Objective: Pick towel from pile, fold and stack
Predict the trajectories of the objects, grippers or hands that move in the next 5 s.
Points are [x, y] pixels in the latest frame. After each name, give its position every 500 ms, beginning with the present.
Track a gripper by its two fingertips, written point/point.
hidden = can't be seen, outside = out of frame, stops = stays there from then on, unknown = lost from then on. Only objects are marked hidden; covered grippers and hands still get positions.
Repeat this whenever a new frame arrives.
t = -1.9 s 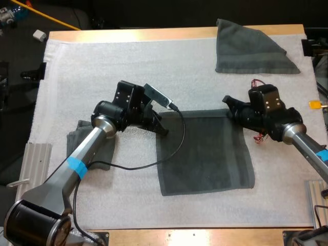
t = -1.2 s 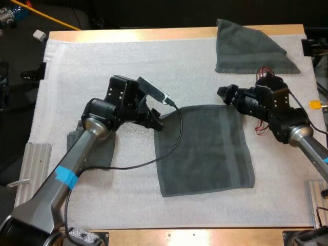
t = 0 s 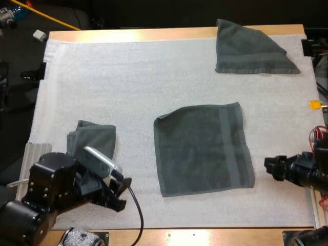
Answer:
robot's left gripper: [112, 167]/[131, 175] [118, 187]/[135, 194] [121, 190]/[137, 195] [121, 189]/[138, 195] [121, 189]/[138, 195] [127, 184]/[142, 190] [147, 186]/[162, 195] [164, 185]/[178, 195] [168, 186]/[182, 196] [173, 189]/[177, 192] [176, 187]/[176, 187]
robot's right gripper: [268, 151]/[292, 144] [264, 168]/[287, 162] [245, 167]/[264, 164] [239, 165]/[255, 165] [243, 165]/[250, 165] [248, 163]/[249, 163] [250, 164]/[251, 164] stops

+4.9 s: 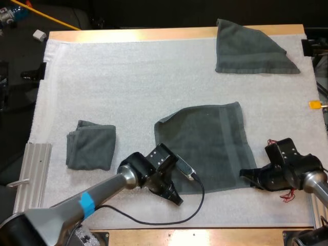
dark grey towel: [205, 150] [205, 153] [204, 154] [200, 143] stops
robot's left gripper: [176, 189]/[176, 189] [168, 188]/[169, 188] [169, 174]/[169, 174] [165, 151]/[165, 151] [163, 142]/[163, 143] [160, 134]/[172, 136] [165, 120]/[180, 123] [156, 123]/[172, 127] [143, 142]/[159, 148] [135, 157]/[151, 163] [135, 158]/[151, 164]
robot's right gripper: [250, 163]/[251, 163] [259, 168]/[260, 168] [254, 153]/[255, 153] [241, 134]/[242, 134] [235, 125]/[236, 125] [230, 108]/[237, 112] [221, 95]/[233, 99] [229, 108]/[245, 106] [241, 130]/[259, 125] [261, 131]/[283, 124] [254, 123]/[276, 117]

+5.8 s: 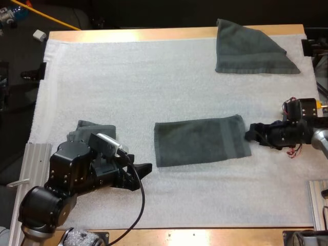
dark grey towel: [201, 141] [200, 141] [200, 141] [211, 145] [223, 149] [225, 150] [222, 150] [219, 151] stops
robot's right gripper: [248, 117]/[263, 117] [237, 120]/[250, 121] [231, 123]/[238, 124] [256, 129]/[257, 128] [248, 129]/[248, 129] [208, 137]/[209, 137] [193, 139]/[205, 137] [173, 149]/[191, 145] [175, 144]/[194, 138] [207, 148]/[229, 138] [245, 164]/[270, 152]

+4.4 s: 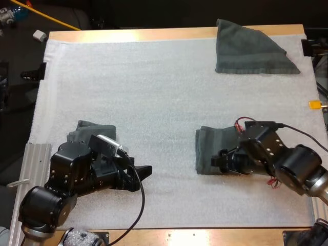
dark grey towel: [219, 151] [219, 151] [219, 151] [219, 151] [219, 151] [219, 151] [222, 151] [219, 149] [186, 139] [128, 136] [101, 139]
robot's left gripper: [136, 162]/[151, 166] [136, 162]/[151, 167] [140, 155]/[158, 159] [181, 147]/[199, 148] [191, 152]/[208, 148] [197, 152]/[214, 146] [210, 157]/[228, 151] [219, 156]/[221, 155] [189, 139]/[191, 139] [119, 134]/[121, 134] [91, 133]/[94, 133]
robot's right gripper: [204, 146]/[225, 137] [237, 161]/[261, 150] [253, 165]/[279, 153] [254, 165]/[280, 154] [255, 167]/[281, 155] stops

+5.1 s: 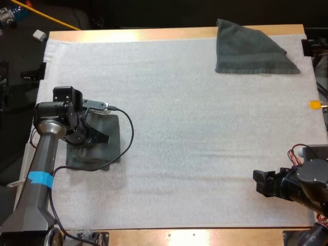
robot's left gripper: [88, 134]/[91, 134] [70, 135]/[83, 135] [69, 134]/[91, 134] [77, 140]/[98, 138] [85, 149]/[105, 146] [86, 134]/[105, 130] [82, 111]/[103, 108] [72, 118]/[95, 115] [71, 125]/[94, 122] [75, 127]/[98, 125] [70, 131]/[95, 130]
robot's right gripper: [255, 168]/[281, 157] [255, 168]/[280, 157] [255, 168]/[280, 157] [254, 168]/[279, 157] [254, 168]/[279, 157] [254, 168]/[279, 157] [252, 165]/[277, 154] [239, 149]/[264, 135] [245, 121]/[271, 111] [299, 113]/outside [317, 127]/outside

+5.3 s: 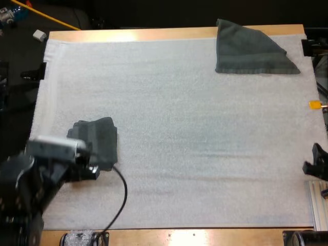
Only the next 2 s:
robot's left gripper: [63, 141]/[89, 142] [58, 178]/[86, 180] [59, 215]/[87, 219] [61, 216]/[88, 220] [62, 185]/[90, 189]
robot's right gripper: [326, 142]/outside outside outside outside [327, 176]/outside

